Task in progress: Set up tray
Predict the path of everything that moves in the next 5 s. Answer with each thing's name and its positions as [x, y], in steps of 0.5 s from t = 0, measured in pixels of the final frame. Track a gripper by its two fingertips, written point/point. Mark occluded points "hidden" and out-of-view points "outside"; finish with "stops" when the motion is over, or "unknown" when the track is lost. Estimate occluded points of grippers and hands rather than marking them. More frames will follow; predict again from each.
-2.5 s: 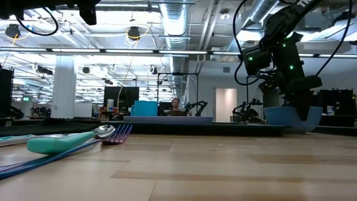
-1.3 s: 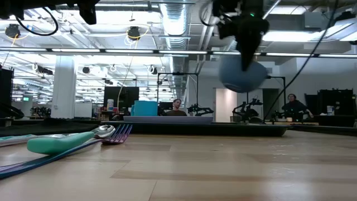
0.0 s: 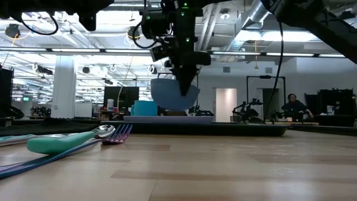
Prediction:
blue bowl: [175, 94] [171, 95] [170, 100] [170, 106] [170, 106] [165, 110] stops
robot's left gripper: outside outside outside outside outside outside outside [116, 7]/[114, 1] [113, 29]/[111, 26] [105, 54]/[104, 52] [28, 85]/[24, 83]
robot's right gripper: [184, 94]/[184, 94] [179, 95]/[179, 95] [181, 106]/[181, 106] [182, 106]/[182, 106] [181, 106]/[180, 106] [181, 106]/[180, 106] [186, 104]/[183, 103] [190, 69]/[188, 70] [204, 34]/[202, 38] [219, 40]/[217, 44] [231, 7]/[227, 13]

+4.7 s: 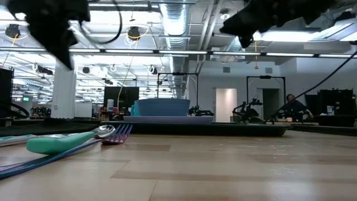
black cloth napkin: [45, 127] [45, 127] [45, 127] [45, 127] [45, 127] [45, 127] [46, 104] [62, 75] [109, 60] [135, 53] [151, 48]
robot's left gripper: [72, 70]/[70, 69] [16, 97]/[8, 96] outside outside outside outside outside [42, 26]/[42, 26] [103, 0]/[103, 0] [121, 18]/[121, 18] outside
robot's right gripper: [224, 25]/[222, 30] [229, 10]/[225, 15] [229, 9]/[225, 15] [229, 8]/[225, 15] [229, 9]/[225, 15] [229, 9]/[225, 15] [229, 8]/[225, 14] [229, 7]/[224, 11] [218, 17]/[217, 20] [208, 9]/[207, 13] [173, 0]/[173, 8]

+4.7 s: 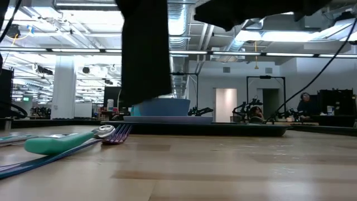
black cloth napkin: [145, 50] [155, 46] [156, 46] [158, 46] [159, 45] [158, 44] [162, 47] [184, 44] [222, 42] [230, 57] [248, 71]
robot's right gripper: [195, 12]/[194, 17] outside/[169, 5] outside outside outside outside outside [184, 6]/[184, 6] outside [236, 4]/[236, 4] [240, 9]/[240, 9]

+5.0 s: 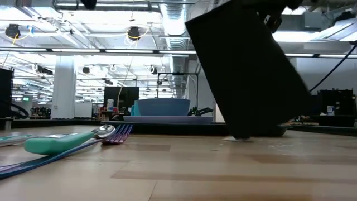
black cloth napkin: [248, 71] [237, 100] [247, 112] [246, 115] [245, 118] [244, 120] [244, 120] [244, 121] [244, 123] stops
robot's left gripper: outside outside outside outside [117, 1]/outside [117, 3]/outside [117, 3]/outside [117, 3]/outside [117, 4]/outside [117, 7]/outside [113, 26]/[103, 16]
robot's right gripper: [240, 9]/[240, 9] [229, 65]/[229, 65] [239, 87]/[239, 87] [239, 97]/[239, 97] [236, 112]/[236, 112] [241, 115]/[241, 115] [239, 115]/[239, 115] [239, 115]/[241, 116] [237, 115]/[243, 116] [240, 115]/[250, 114] [239, 110]/[250, 106]

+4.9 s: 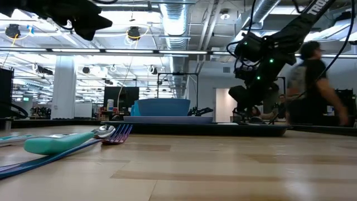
robot's left gripper: [112, 23]/[103, 12] [120, 24]/[112, 15] [128, 42]/[128, 28] [132, 70]/[144, 53] [106, 89]/[126, 75] [100, 98]/[116, 84] [100, 108]/[119, 96] [81, 119]/[103, 105] [85, 119]/[107, 105] [86, 125]/[107, 112] [94, 128]/[115, 113]
robot's right gripper: [238, 112]/[249, 108] [226, 75]/[234, 76] [241, 35]/[243, 40] [248, 19]/[254, 26] [252, 28]/[257, 34] stops

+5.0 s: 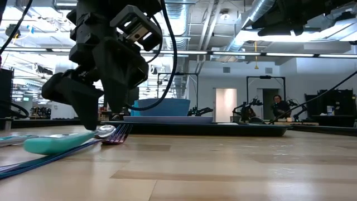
green-handled spoon: [69, 141] [55, 140] stops
robot's left gripper: [94, 128]/[115, 113] [94, 134]/[115, 119] [92, 141]/[113, 127] [96, 141]/[115, 128] [100, 139]/[118, 124] [99, 143]/[117, 133] [101, 146]/[121, 139] [103, 142]/[119, 137] [93, 155]/[117, 146] [88, 154]/[109, 149] [85, 155]/[102, 151]

